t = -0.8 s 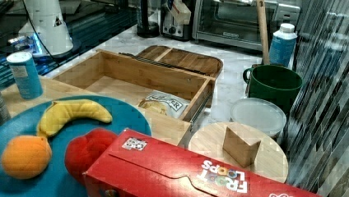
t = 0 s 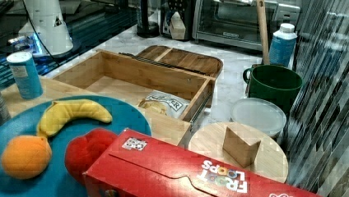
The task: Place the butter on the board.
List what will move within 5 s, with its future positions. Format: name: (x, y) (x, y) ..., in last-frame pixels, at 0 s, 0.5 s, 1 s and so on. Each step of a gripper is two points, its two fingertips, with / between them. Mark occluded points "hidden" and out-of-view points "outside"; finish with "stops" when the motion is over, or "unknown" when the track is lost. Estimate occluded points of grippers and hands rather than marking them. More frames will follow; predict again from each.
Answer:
stick of butter: (177, 26) (164, 23) (162, 27) (162, 33) (163, 39) (162, 45) (159, 52) stops
black robot gripper: (170, 23)/(184, 21) (158, 20)/(172, 21) (157, 24)/(170, 26) (158, 31)/(171, 33) (160, 37)/(172, 39) (158, 42)/(171, 45) (154, 47)/(168, 51) (150, 42)/(171, 51) (150, 41)/(172, 50) (151, 41)/(173, 49) (152, 40)/(174, 48)

